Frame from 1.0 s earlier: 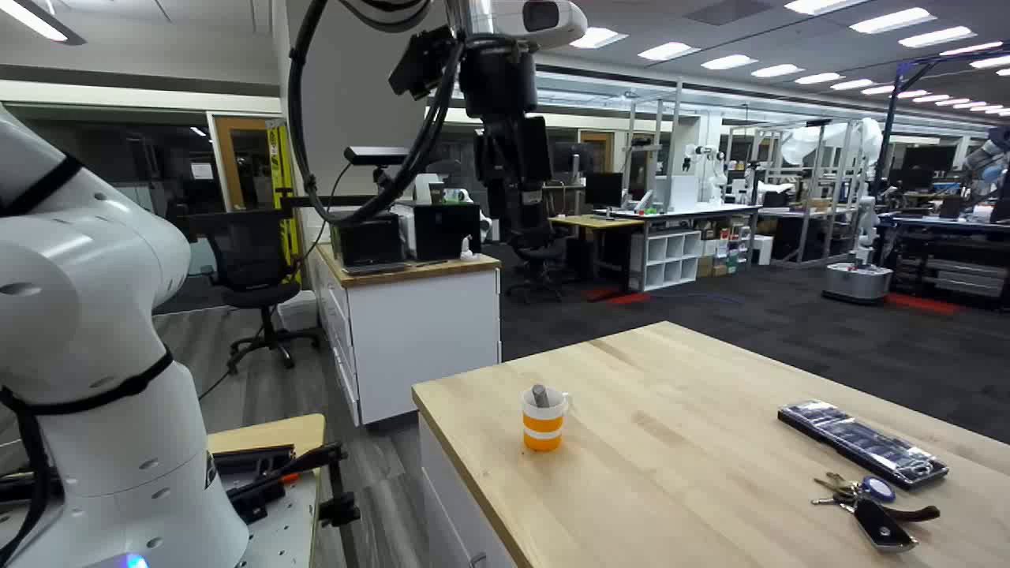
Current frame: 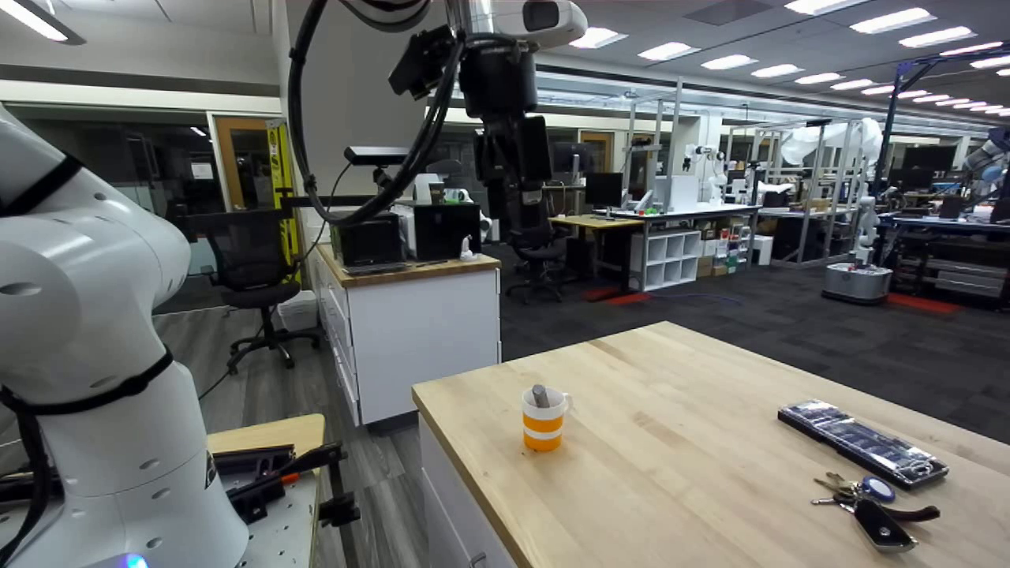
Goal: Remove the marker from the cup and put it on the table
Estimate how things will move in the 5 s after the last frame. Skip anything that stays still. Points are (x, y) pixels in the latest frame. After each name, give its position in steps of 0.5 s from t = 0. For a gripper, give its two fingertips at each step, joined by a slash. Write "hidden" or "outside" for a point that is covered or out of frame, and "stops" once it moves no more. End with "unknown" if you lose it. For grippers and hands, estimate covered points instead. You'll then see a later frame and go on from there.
gripper: (532, 227)/(502, 219) (532, 227)/(502, 219) (532, 227)/(502, 219) (532, 241)/(500, 234) (552, 276)/(514, 266) (555, 294)/(517, 283) (553, 302)/(515, 290) (552, 333)/(514, 317) (553, 364)/(514, 344) (560, 379)/(518, 358) (568, 391)/(525, 368)

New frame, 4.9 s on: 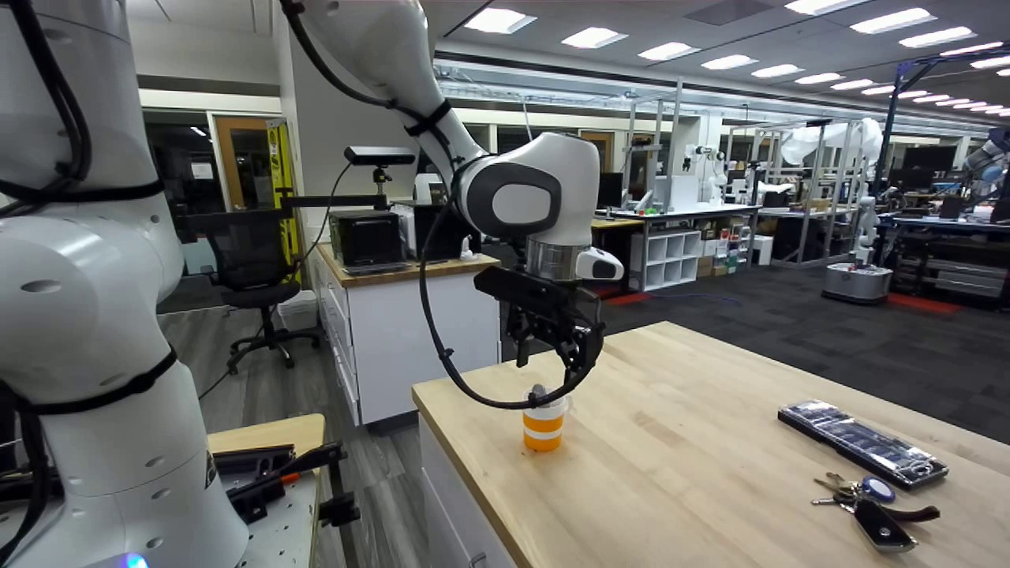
grey marker with black cap: (544, 413) (544, 413) (545, 413) (546, 413) (543, 403) (543, 390) (550, 385) (556, 379) (574, 395) (596, 423) (617, 449)
gripper: (568, 390)/(524, 367) (563, 402)/(520, 377) (553, 405)/(519, 384) (542, 403)/(529, 394) (538, 393)/(527, 387) (531, 372)/(520, 366) (536, 359)/(524, 354) (552, 360)/(540, 356) (569, 379)/(557, 374) (594, 406)/(582, 400) (610, 446)/(599, 439)

